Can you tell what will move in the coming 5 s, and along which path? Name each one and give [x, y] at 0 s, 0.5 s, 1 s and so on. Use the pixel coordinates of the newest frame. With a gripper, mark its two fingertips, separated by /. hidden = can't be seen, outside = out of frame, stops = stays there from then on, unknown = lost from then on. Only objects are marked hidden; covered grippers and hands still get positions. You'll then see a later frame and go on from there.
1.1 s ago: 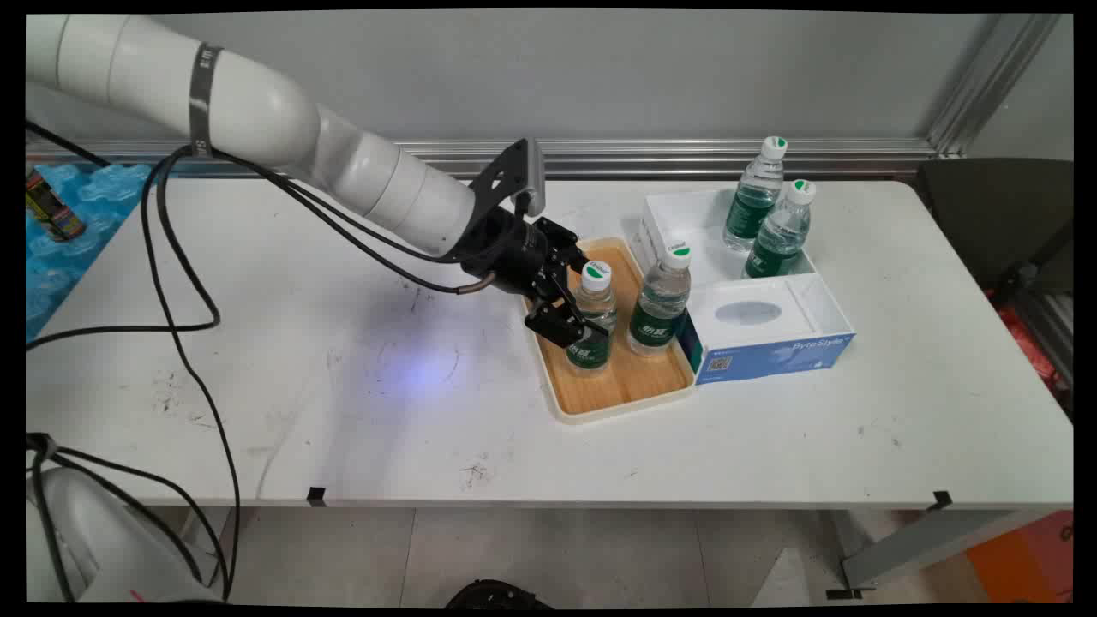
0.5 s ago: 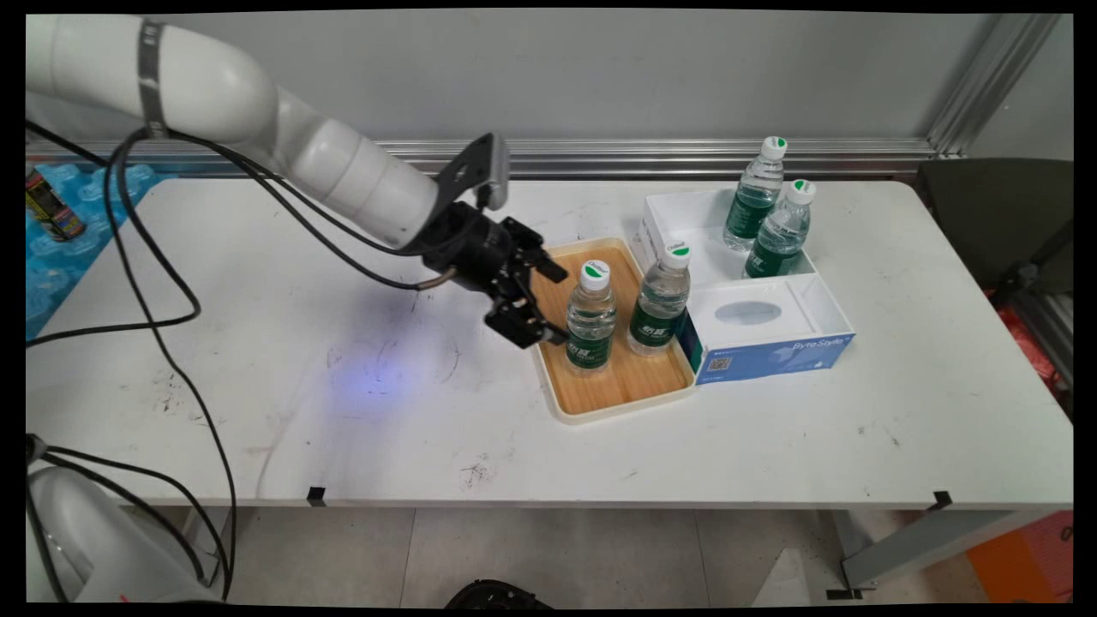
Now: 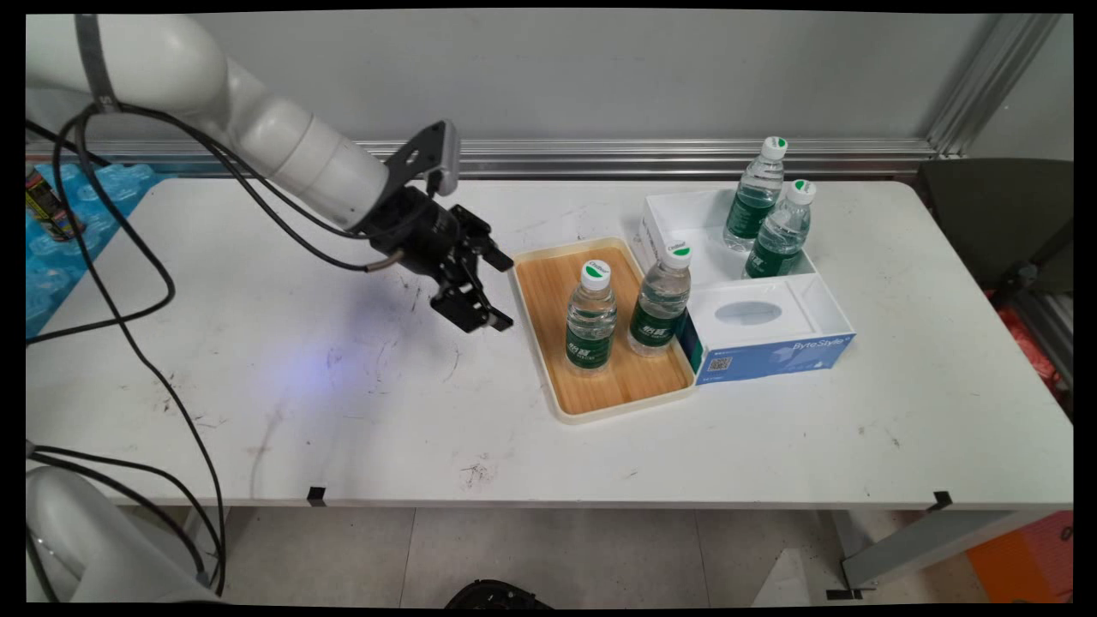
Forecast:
black robot gripper: [509, 324]/[511, 266] [520, 266]/[516, 211] [595, 208]/[584, 157] [673, 154]/[655, 106] [734, 147]/[713, 103] [760, 156]/[740, 114] [770, 168]/[752, 125] [775, 180]/[758, 139] [778, 189]/[763, 149] [780, 189]/[769, 160] [782, 166]/[770, 139]

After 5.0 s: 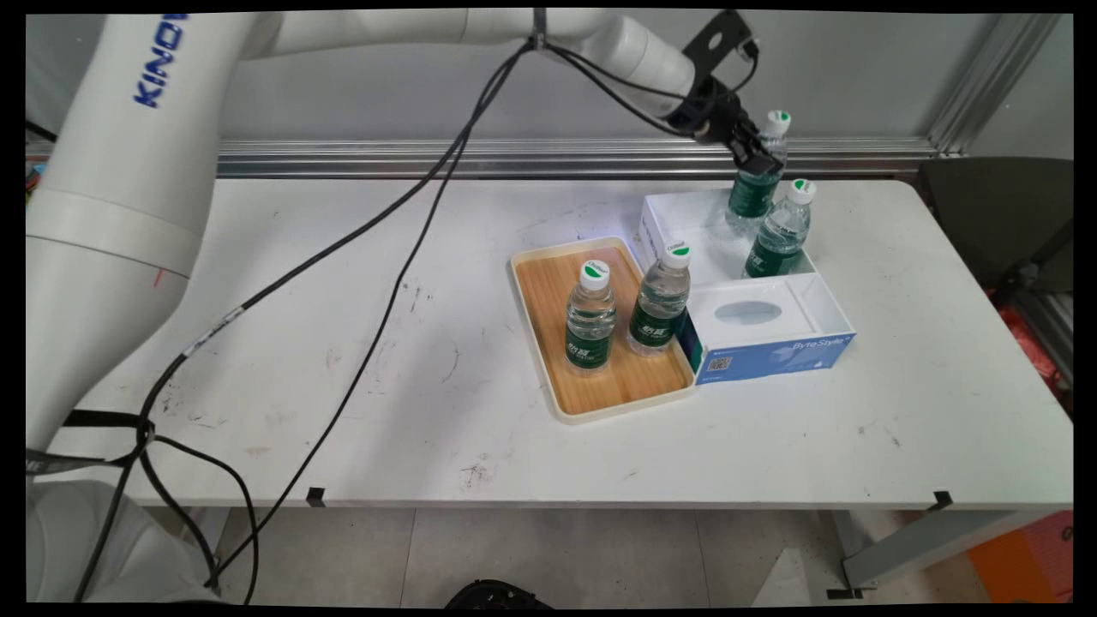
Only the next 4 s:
water bottle with green label: [756, 177] [737, 138] [681, 140] [651, 164] [626, 192] [602, 218] [610, 226] [613, 231] [615, 233]
black robot gripper: [782, 166]/[770, 139] [762, 126]/[750, 97] [705, 129]/[696, 97] [673, 156]/[665, 123] [645, 185]/[638, 153] [620, 213]/[613, 180] [627, 221]/[620, 188] [631, 226]/[624, 193] [633, 228]/[626, 195]

